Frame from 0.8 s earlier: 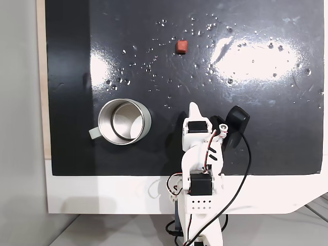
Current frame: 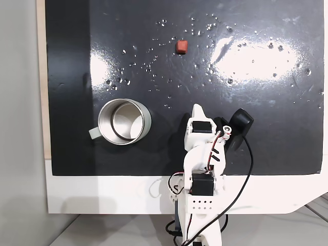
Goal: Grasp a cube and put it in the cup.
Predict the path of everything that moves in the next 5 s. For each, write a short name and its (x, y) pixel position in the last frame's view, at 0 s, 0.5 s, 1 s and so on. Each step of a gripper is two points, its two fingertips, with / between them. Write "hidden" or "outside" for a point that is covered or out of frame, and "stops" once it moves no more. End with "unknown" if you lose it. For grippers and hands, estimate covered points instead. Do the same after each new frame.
gripper: (199, 106)/(199, 106) (192, 83)/(192, 83) (189, 55)/(189, 55) (181, 50)/(181, 50) (181, 50)/(181, 50) (182, 54)/(182, 54) (184, 56)/(185, 53) (185, 55)/(186, 36) (186, 54)/(188, 36) (188, 52)/(189, 34) (187, 55)/(188, 37)

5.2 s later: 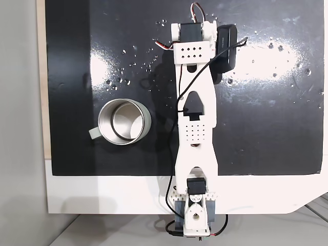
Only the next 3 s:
gripper: (186, 55)/(187, 38) (182, 56)/(182, 39) (182, 55)/(182, 48) (182, 47)/(182, 41) (181, 38)/(181, 30) (145, 74)/(141, 67) (128, 125)/(122, 121)

